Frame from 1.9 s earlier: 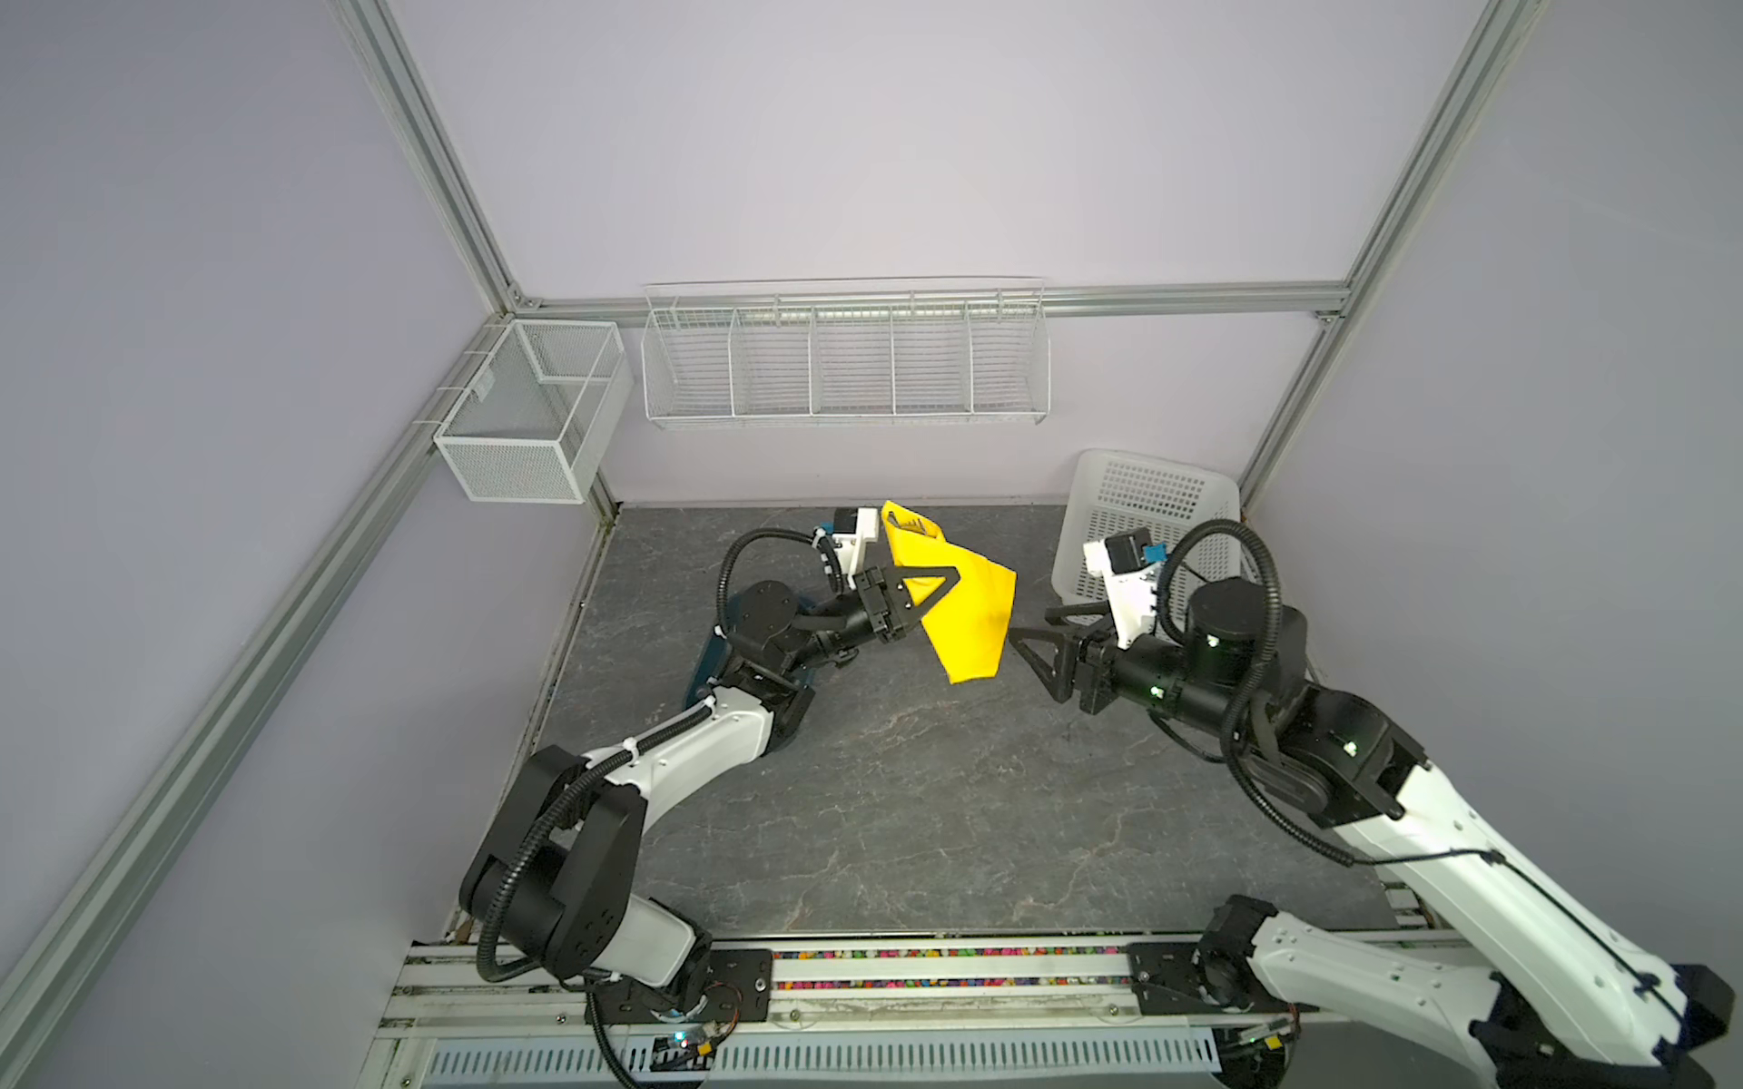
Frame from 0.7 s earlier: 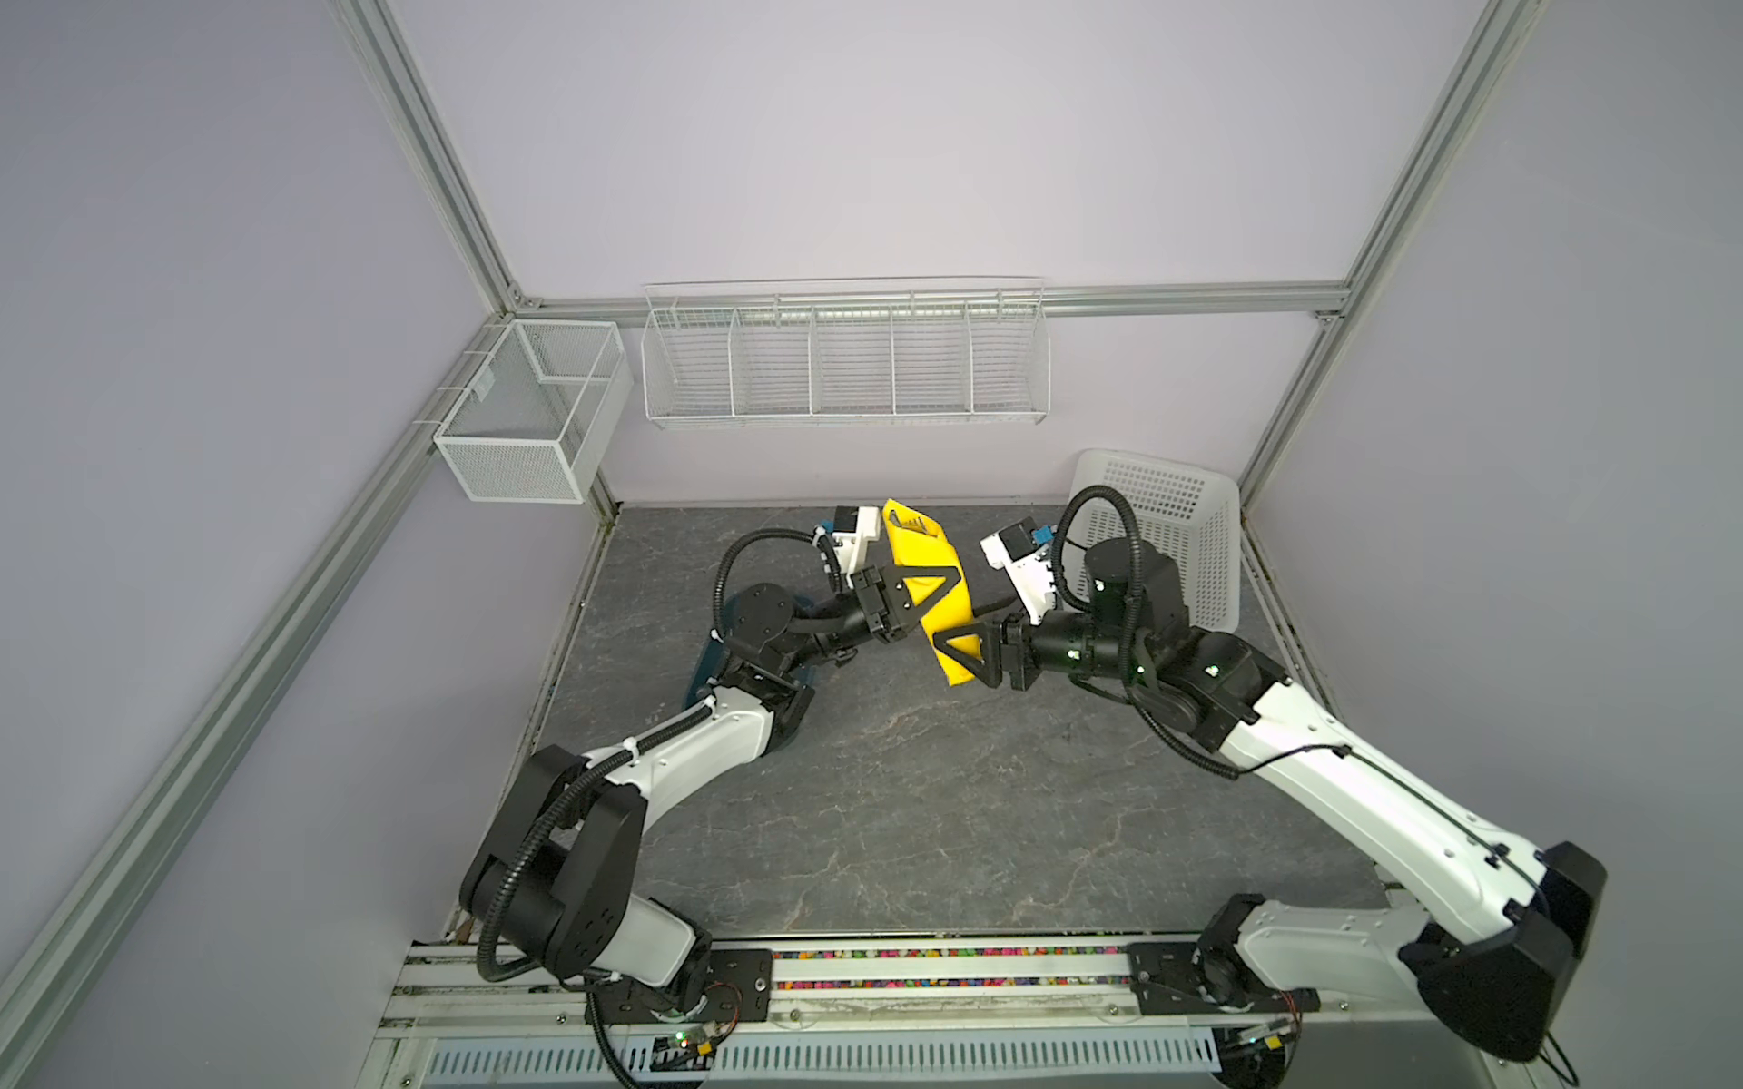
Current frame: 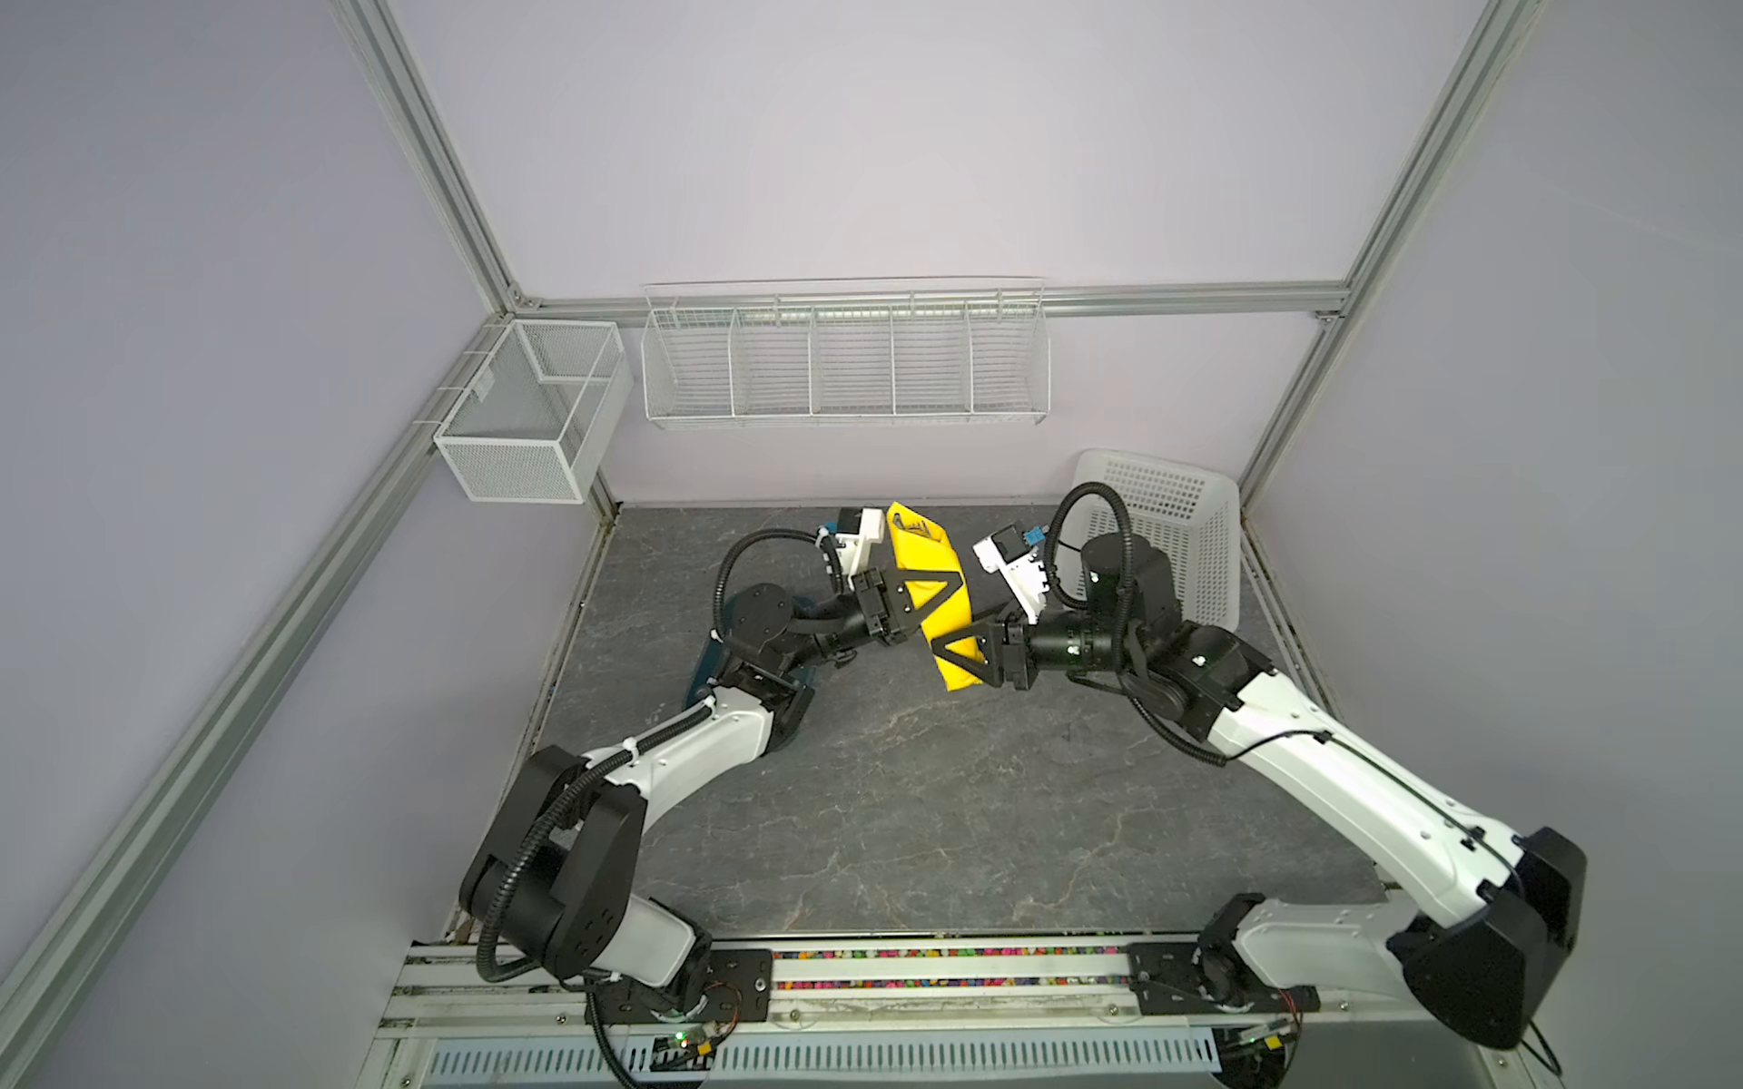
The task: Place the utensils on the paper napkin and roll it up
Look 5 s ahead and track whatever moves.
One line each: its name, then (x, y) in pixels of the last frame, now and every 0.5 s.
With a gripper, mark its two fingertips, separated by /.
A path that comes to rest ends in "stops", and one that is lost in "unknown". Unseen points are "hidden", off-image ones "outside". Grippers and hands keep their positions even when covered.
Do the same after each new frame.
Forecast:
left gripper: (961, 574)/(956, 585) (964, 577)/(959, 588) (967, 577)/(961, 588) (961, 574)/(956, 585) (959, 583)/(956, 592) (961, 589)/(958, 597) (961, 593)/(959, 601) (964, 594)/(961, 602) (967, 596)/(964, 604) (967, 599)/(964, 607) (959, 611)/(956, 619)
right gripper: (929, 643)/(961, 629) (931, 648)/(961, 634) (937, 645)/(961, 637) (942, 651)/(961, 643) (942, 649)/(959, 645) (944, 644)/(959, 643) (945, 645)/(959, 645) (948, 643)/(959, 645) (953, 643)/(961, 645) (989, 634)/(999, 618) (1023, 620)/(1030, 608)

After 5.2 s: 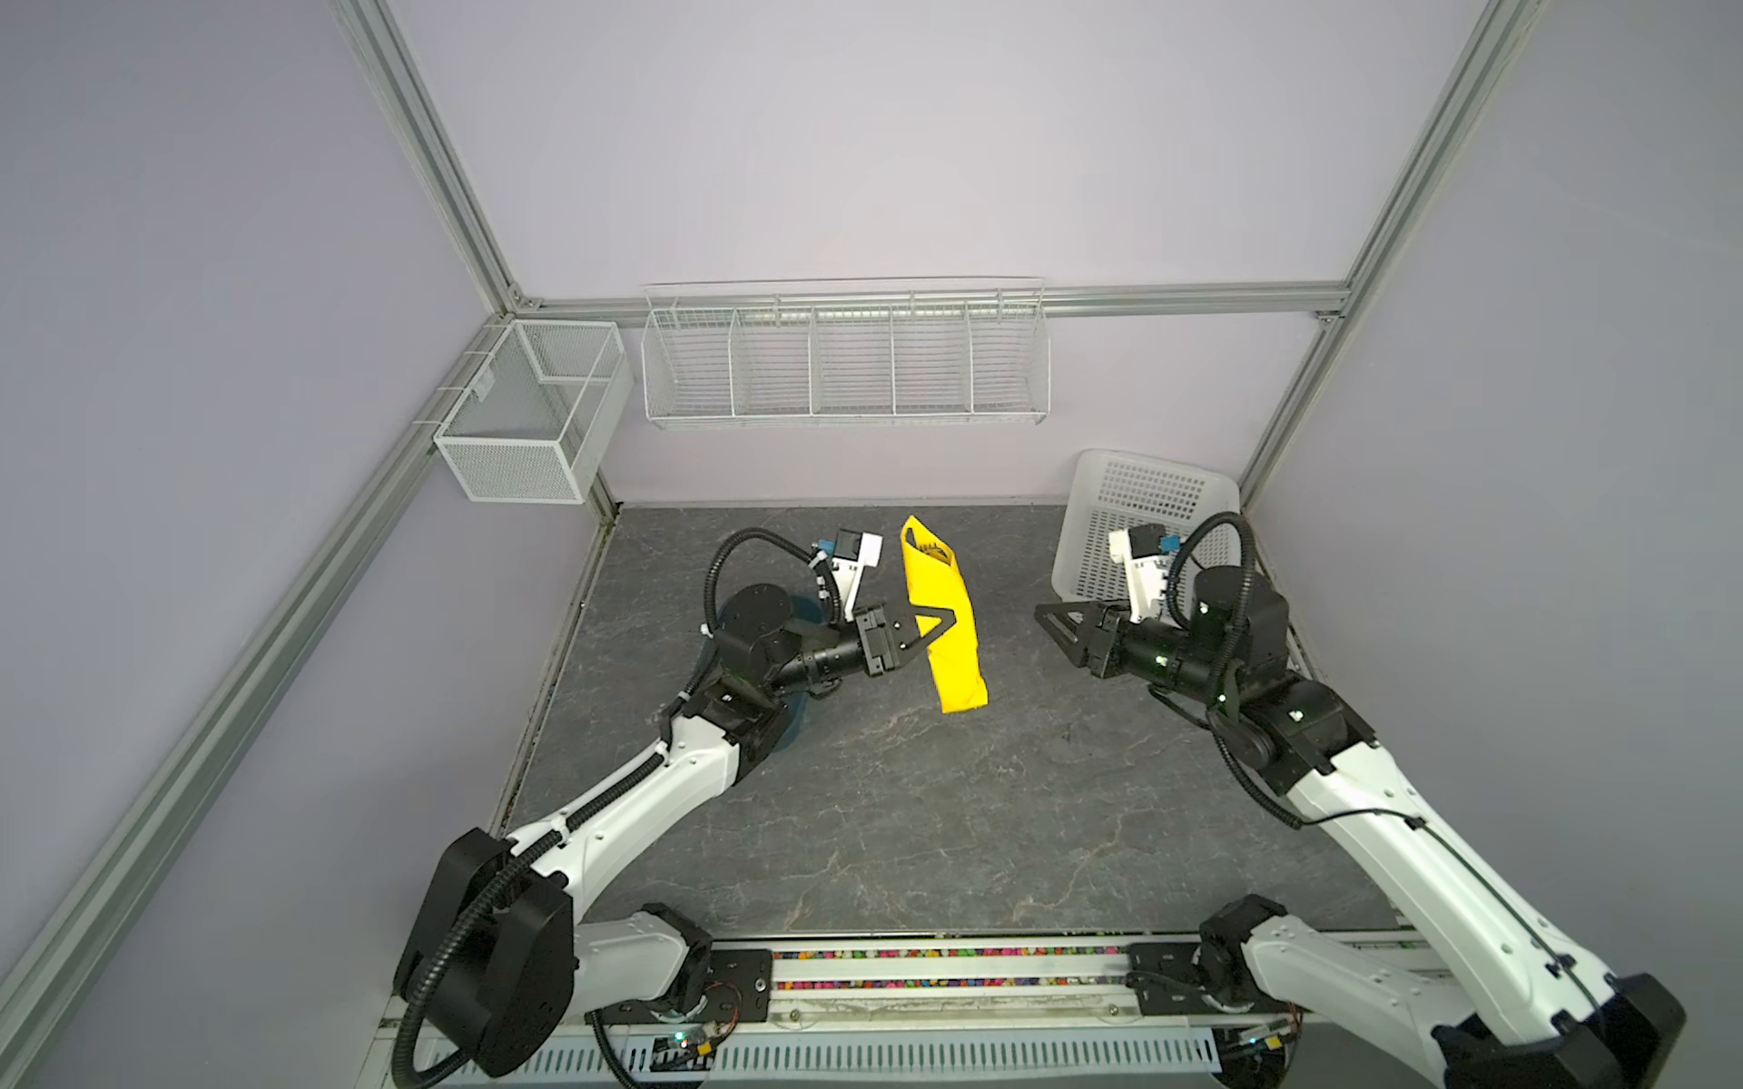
yellow napkin wrapped around utensils: (942, 615) (931, 610) (931, 607) (931, 606) (931, 610) (926, 610) (901, 604) (896, 607) (924, 622) (959, 633) (990, 633)
white perforated plastic basket: (1149, 544) (1149, 544) (1149, 544) (1149, 546) (1149, 550) (1144, 555) (1079, 621) (1012, 672) (1008, 675) (998, 669) (978, 656)
left gripper: (956, 615)/(953, 623) (942, 610)/(940, 618) (944, 605)/(941, 614) (945, 604)/(942, 612) (945, 607)/(942, 615) (940, 607)/(937, 615) (915, 604)/(912, 613) (910, 607)/(907, 615) (934, 619)/(931, 627) (966, 630)/(963, 638) (996, 631)/(994, 638)
right gripper: (1035, 615)/(1040, 604) (1080, 619)/(1086, 611) (1089, 597)/(1097, 587) (1073, 575)/(1084, 563) (1057, 561)/(1068, 547) (1021, 585)/(1035, 572) (953, 675)/(961, 659) (943, 696)/(938, 667) (1069, 656)/(1068, 634) (1049, 634)/(1056, 624) (1034, 618)/(1042, 609)

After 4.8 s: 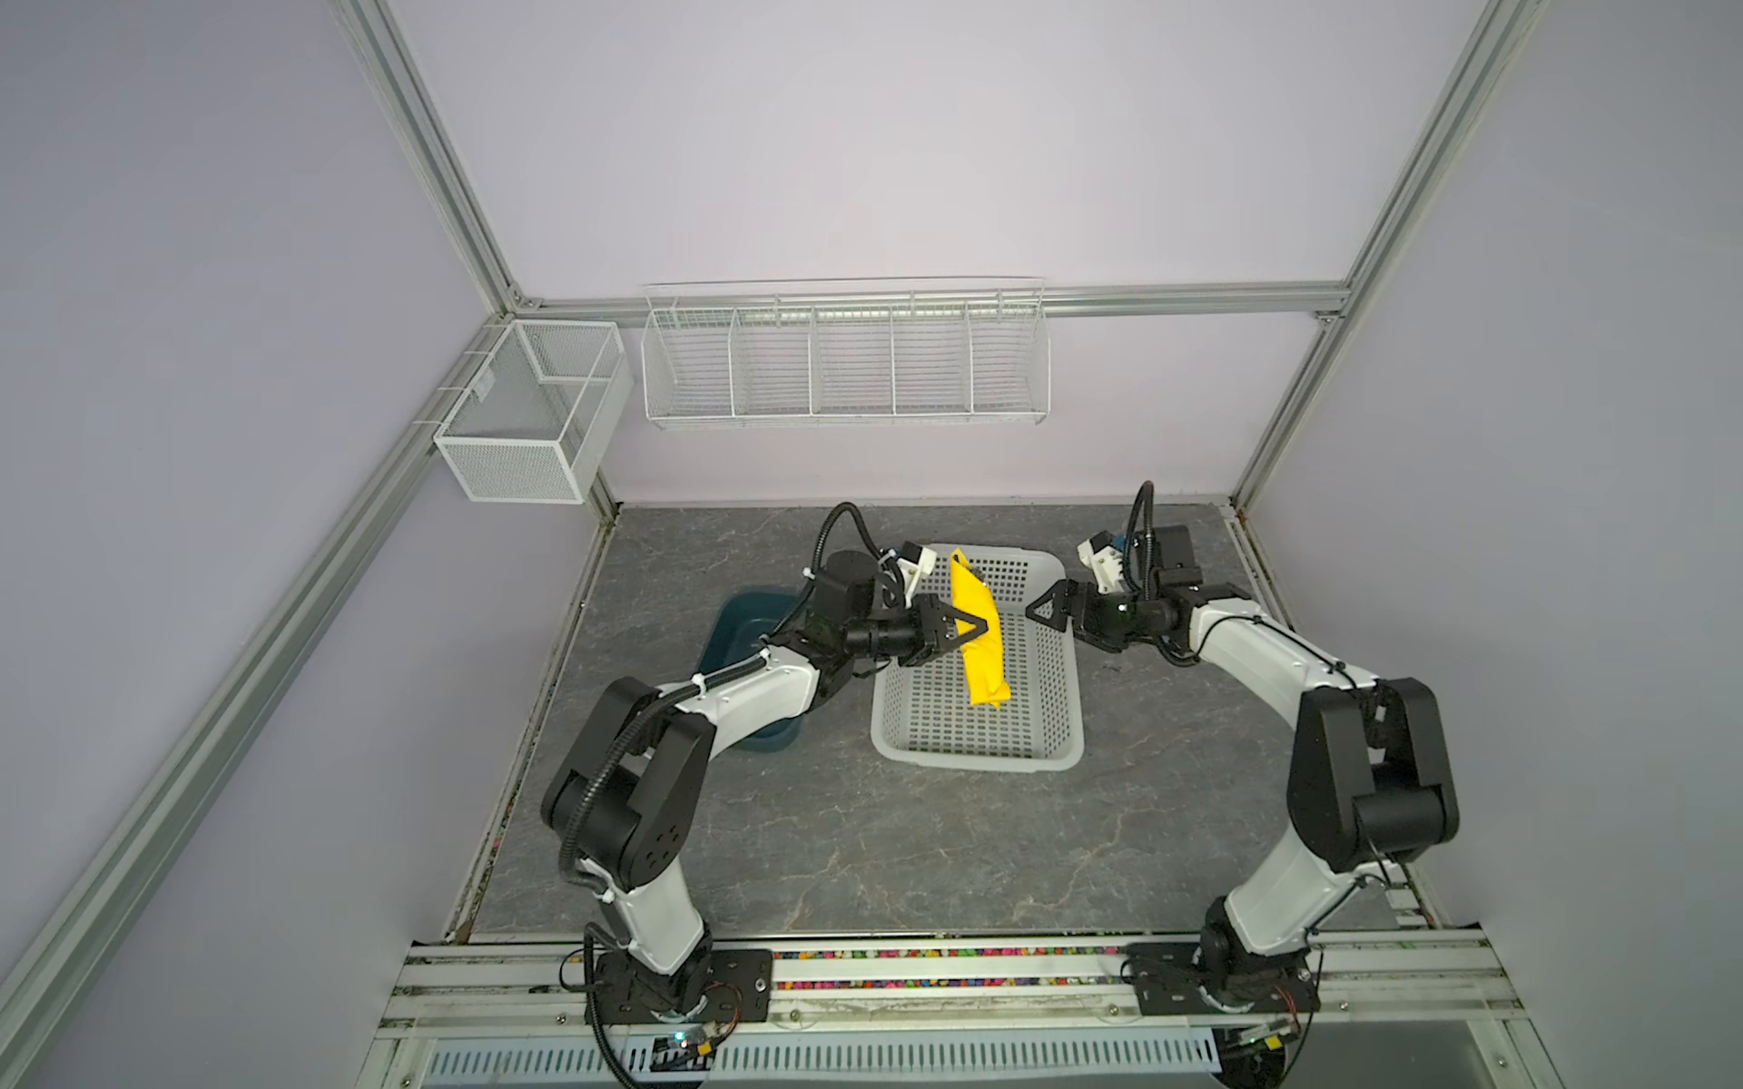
yellow napkin wrapped around utensils: (980, 629) (1010, 643) (1029, 656) (1026, 665) (1023, 670) (1016, 672) stops
left gripper: (986, 626)/(983, 634) (1017, 640)/(1014, 646) (1037, 652)/(1034, 658) (1034, 660)/(1032, 665) (1032, 665)/(1028, 668) (1030, 666)/(1021, 660) (1018, 674)/(1006, 659) (1000, 683)/(997, 655) (990, 690)/(993, 655) (1013, 674)/(1007, 647) (1019, 689)/(1010, 665)
right gripper: (1024, 613)/(1032, 604) (1055, 628)/(1061, 618) (1076, 653)/(1082, 642) (1079, 674)/(1087, 663) (1079, 678)/(1087, 667) stops

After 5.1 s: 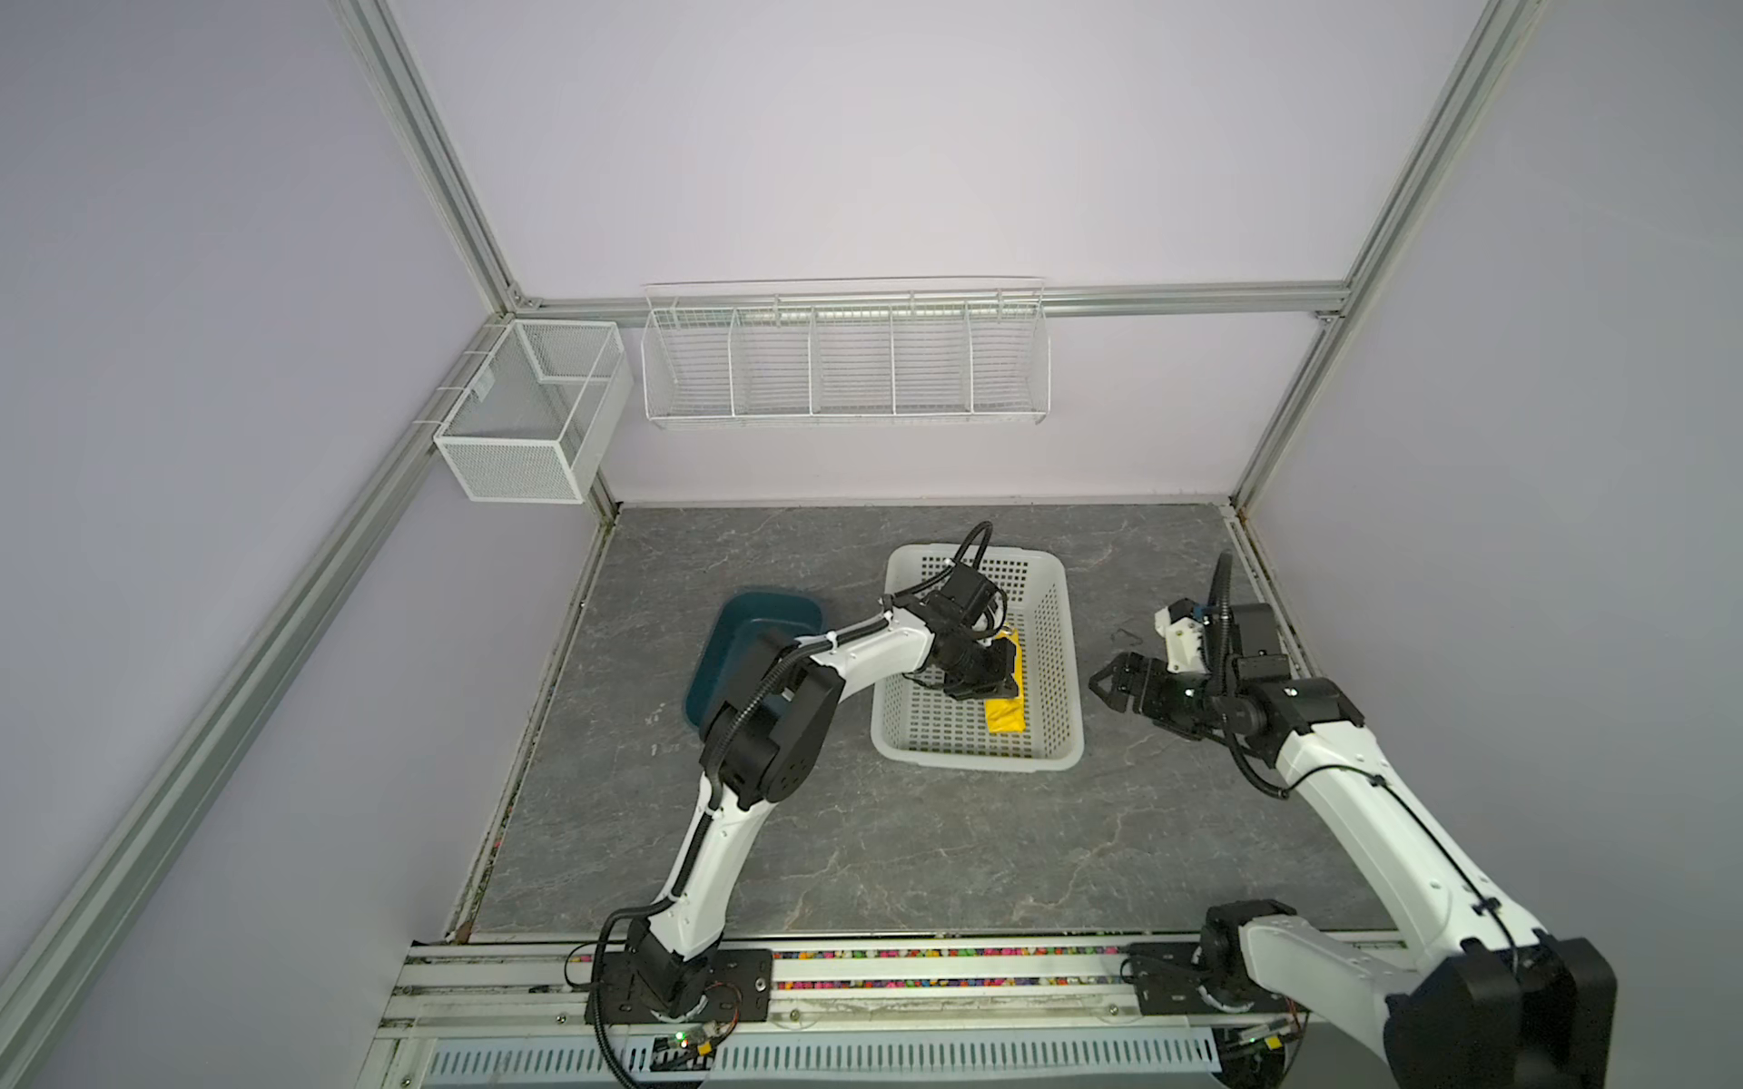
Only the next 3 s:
left gripper: (1019, 694)/(1010, 670) (890, 686)/(880, 662) (762, 678)/(749, 654) (717, 683)/(702, 660) (724, 678)/(708, 651) (744, 675)/(730, 648) (738, 678)/(724, 651)
right gripper: (1089, 683)/(1098, 672) (1105, 692)/(1112, 671) (1121, 702)/(1127, 670) (1132, 707)/(1138, 673) (1136, 689)/(1144, 656) stops

